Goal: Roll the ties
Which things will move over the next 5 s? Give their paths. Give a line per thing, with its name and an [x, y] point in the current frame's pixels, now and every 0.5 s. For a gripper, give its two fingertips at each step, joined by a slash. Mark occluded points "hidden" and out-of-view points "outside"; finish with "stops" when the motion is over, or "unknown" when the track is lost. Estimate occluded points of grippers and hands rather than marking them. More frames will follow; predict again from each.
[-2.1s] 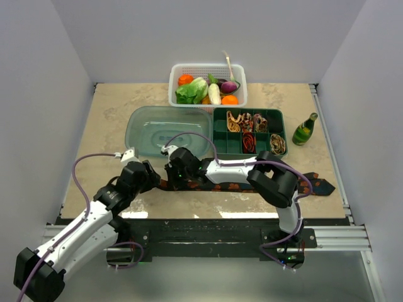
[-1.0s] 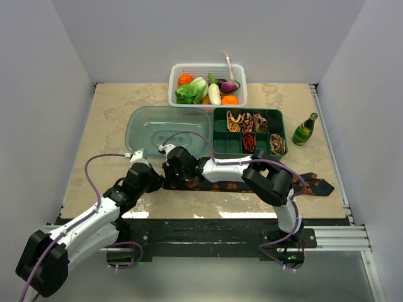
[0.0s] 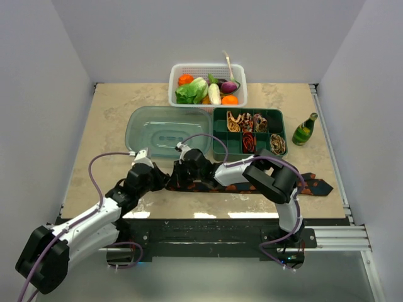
robot's left gripper: [169, 177]/[169, 177] [170, 176]/[171, 176] [176, 179]/[176, 179] [177, 180]/[181, 179] [181, 182]/[181, 182] [181, 182]/[184, 181] [182, 184]/[182, 184] [182, 183]/[183, 182] [166, 173]/[176, 169] [168, 184]/[174, 181] [173, 180]/[173, 180]
robot's right gripper: [168, 184]/[168, 184] [177, 183]/[177, 183] [183, 183]/[183, 183] [184, 183]/[184, 183] [186, 179]/[186, 179] [186, 178]/[186, 178] [186, 180]/[186, 180] [184, 183]/[185, 183] stops

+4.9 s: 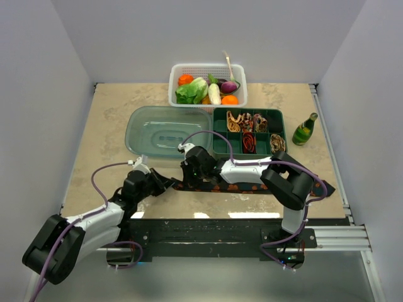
dark tie with orange flowers: [258, 187] [258, 187] [257, 186] [255, 186] [254, 186] [251, 186] stops
robot's left gripper: [173, 181]/[173, 181] [171, 180]/[171, 180] [170, 178]/[170, 178] [174, 175]/[174, 175] [176, 175]/[176, 175] [172, 175]/[173, 175] [168, 175]/[169, 175] [163, 175]/[164, 175] [164, 176]/[165, 176] [170, 177]/[170, 177] [180, 179]/[181, 179]
robot's right gripper: [184, 183]/[184, 182] [186, 181]/[186, 181] [182, 180]/[182, 180] [180, 182]/[180, 182] [178, 181]/[178, 181] [172, 182]/[172, 182] [170, 182]/[170, 182] [173, 176]/[173, 176] [183, 169]/[184, 169] [192, 167]/[192, 167] [198, 168]/[198, 168]

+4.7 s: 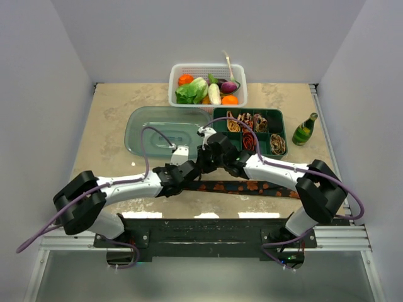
robot's left gripper: [176, 178]/[177, 178] [181, 179]/[186, 180] [180, 182]/[190, 183] [182, 181]/[192, 182] [181, 183]/[190, 183] [186, 184]/[194, 184] [179, 179]/[189, 178] [168, 179]/[180, 176] [173, 185]/[182, 183] [179, 186]/[184, 184] [181, 187]/[184, 186]
robot's right gripper: [195, 167]/[195, 167] [199, 169]/[199, 169] [199, 168]/[199, 168] [197, 171]/[197, 171] [191, 177]/[191, 177] [191, 178]/[191, 178] [190, 178]/[190, 178] [187, 182]/[187, 182] [190, 182]/[190, 182] [193, 185]/[193, 185] [193, 185]/[193, 185]

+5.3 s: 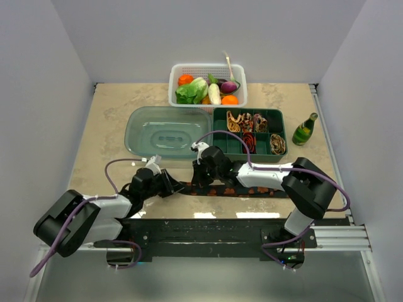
dark tie with orange flowers: [256, 190] [250, 188] [245, 187] [243, 187] [240, 187] [238, 187] [237, 187] stops
robot's left gripper: [182, 186]/[184, 185] [174, 174]/[176, 174] [166, 174]/[169, 174] [168, 176]/[170, 176] [166, 178]/[169, 178] [167, 179]/[170, 179] [169, 180]/[172, 180] [161, 181]/[164, 181] [165, 183]/[167, 183] [170, 184]/[177, 186] [173, 181]/[187, 183]
robot's right gripper: [192, 182]/[193, 182] [192, 181]/[192, 181] [182, 183]/[182, 183] [175, 183]/[176, 183] [174, 183]/[174, 183] [173, 183]/[173, 183] [172, 183]/[172, 183] [182, 168]/[182, 168] [198, 163]/[198, 163] [201, 164]/[201, 164] [201, 165]/[201, 165]

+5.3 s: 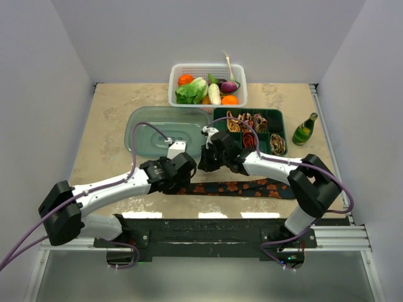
dark tie with orange flowers: [235, 188] [235, 188] [235, 188] [234, 188] [234, 189] [232, 188] [228, 187] [225, 184] [223, 180] stops
robot's left gripper: [171, 177]/[186, 179] [155, 174]/[172, 170] [154, 182]/[168, 176] [165, 190]/[174, 186] [168, 188]/[170, 187] [165, 183]/[166, 182] [162, 182]/[163, 181] [163, 179]/[164, 178] [161, 179]/[162, 179] [156, 172]/[157, 172] [157, 173]/[158, 173]
robot's right gripper: [199, 167]/[199, 167] [174, 176]/[174, 176] [175, 185]/[175, 185] [176, 188]/[176, 188] [174, 188]/[174, 188] [171, 186]/[171, 185] [177, 187]/[177, 187] [180, 182]/[180, 182] [180, 180]/[180, 180] [172, 174]/[172, 174] [169, 178]/[169, 178]

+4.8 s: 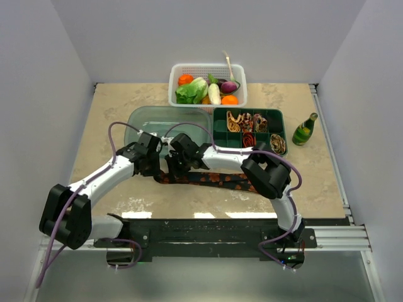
robot's left gripper: [157, 174]/[158, 174] [156, 173]/[157, 173] [158, 175]/[159, 175] [158, 183]/[160, 183] [152, 185]/[154, 185] [156, 180]/[158, 180] [155, 183]/[157, 183] [154, 184]/[156, 184] [154, 185]/[155, 185] [151, 186]/[153, 186] [157, 188]/[159, 188]
robot's right gripper: [170, 178]/[171, 178] [168, 178]/[168, 178] [171, 179]/[171, 179] [176, 186]/[176, 186] [168, 186]/[168, 186] [171, 178]/[171, 178] [167, 177]/[167, 177] [163, 188]/[163, 188] [159, 188]/[159, 188] [172, 178]/[172, 178] [198, 171]/[198, 171]

